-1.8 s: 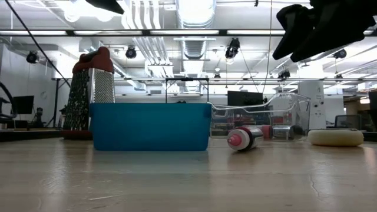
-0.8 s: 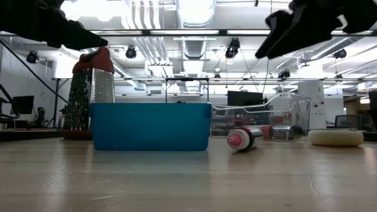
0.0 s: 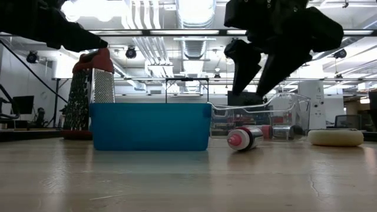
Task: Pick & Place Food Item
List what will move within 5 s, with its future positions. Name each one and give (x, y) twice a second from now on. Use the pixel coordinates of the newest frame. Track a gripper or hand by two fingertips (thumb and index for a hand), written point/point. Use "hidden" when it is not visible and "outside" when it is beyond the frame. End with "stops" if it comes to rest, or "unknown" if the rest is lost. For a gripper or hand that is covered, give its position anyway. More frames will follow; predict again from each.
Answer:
pink-capped squeeze bottle: (246, 138) (246, 138) (246, 138) (246, 138) (249, 138) (254, 137) (261, 136) (272, 131) (238, 110) (196, 62) (203, 31)
robot's right gripper: (259, 95)/(237, 94) (271, 116)/(240, 111) (267, 130)/(237, 123) (263, 140)/(234, 132) (265, 150)/(238, 144) (257, 148)/(248, 146) (272, 148)/(262, 148) (281, 143)/(268, 142) (243, 119)/(231, 118) (195, 74)/(186, 74) (198, 27)/(187, 31)

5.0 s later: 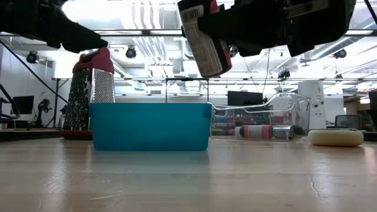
pink-capped squeeze bottle: (203, 31) (195, 37) (181, 49) (195, 67) (224, 71) (246, 75) (251, 84) (257, 94) (260, 100) (266, 103) (272, 106)
robot's right gripper: (198, 27)/(187, 31) (187, 38)/(180, 42) (169, 52)/(170, 53) (187, 71)/(191, 70) (220, 74)/(223, 73) (242, 81)/(245, 80) (245, 90)/(247, 89) (254, 102)/(255, 101) (258, 105)/(259, 104) (263, 107)/(264, 108) (273, 111)/(273, 112)

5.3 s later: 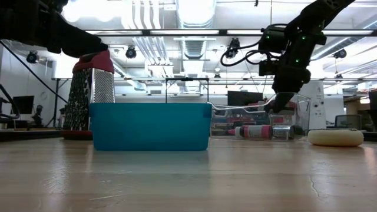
pink-capped squeeze bottle: (276, 107) (282, 109) (286, 117) (275, 122) (264, 131) stops
robot's left gripper: (108, 46)/(100, 41) (108, 46)/(100, 41) (108, 46)/(100, 41) (108, 47)/(100, 41) (108, 47)/(101, 41) (123, 43)/(119, 41) (157, 63)/(152, 70) (173, 73)/(162, 82) (184, 87)/(169, 96) (192, 102)/(178, 109) (204, 107)/(190, 114)
robot's right gripper: (275, 112)/(275, 112) (280, 114)/(278, 114) (288, 118)/(284, 118) (278, 114)/(273, 112) (263, 102)/(261, 99) (238, 79)/(235, 80) (241, 53)/(231, 61) (297, 22)/(264, 44) (316, 36)/(279, 58) (318, 31)/(281, 56) (321, 31)/(283, 57)

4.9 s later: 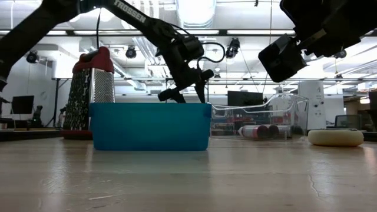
human hand: outside outside (99, 35)/(240, 79) (91, 49)/(206, 93) (88, 65)/(181, 137) (88, 53)/(151, 133) (81, 47)/(144, 122) (56, 21)/(135, 72) (40, 5)/(130, 42) outside outside
robot's left gripper: (204, 105)/(190, 112) (203, 111)/(189, 118) (199, 128)/(185, 134) (196, 128)/(184, 133) (195, 133)/(185, 137) (193, 133)/(186, 136) (192, 132)/(186, 135) (192, 126)/(186, 129) (190, 115)/(185, 118) (189, 113)/(184, 116) (194, 86)/(190, 89)
robot's right gripper: (321, 31)/(283, 56) (323, 31)/(284, 56) (314, 15)/(276, 42) (310, 13)/(273, 39) (310, 12)/(273, 39) (310, 13)/(273, 39) (310, 13)/(273, 39) (310, 13)/(272, 39) (309, 12)/(272, 37) (309, 12)/(272, 37) (308, 9)/(269, 33)

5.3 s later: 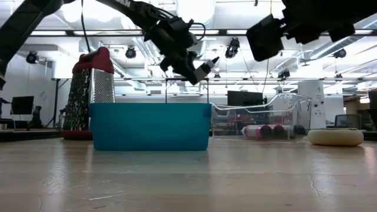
black-capped squeeze bottle: (203, 71) (205, 66) (209, 58) (212, 50) stops
robot's left gripper: (198, 78)/(196, 80) (201, 78)/(198, 78) (206, 69)/(203, 68) (211, 60)/(208, 59) stops
robot's right gripper: (288, 16)/(256, 35) (250, 11)/(231, 23) (227, 38)/(225, 42) (232, 46)/(235, 51) (213, 50)/(219, 53) (212, 43)/(218, 48) (204, 48)/(210, 52) (206, 46)/(209, 50) stops

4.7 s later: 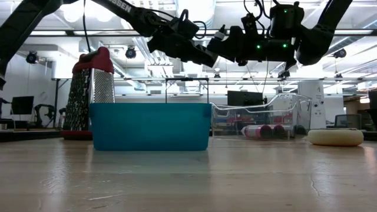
black-capped squeeze bottle: (214, 49) (213, 48) (212, 47) (212, 47) (212, 48) (219, 59) (231, 76) (246, 93) (254, 108) (254, 112) (255, 114)
robot's left gripper: (213, 59)/(210, 58) (214, 61)/(208, 59) (211, 67)/(204, 60) (203, 73)/(194, 65) (191, 79)/(179, 70) stops
robot's right gripper: (207, 47)/(208, 48) (206, 46)/(208, 48) (206, 46)/(208, 47) (206, 47)/(208, 49) (206, 47)/(208, 49) (209, 64)/(210, 65) (231, 75)/(232, 76) (249, 94)/(249, 95) (250, 112)/(250, 112) (253, 120)/(253, 120) (252, 119)/(252, 119)

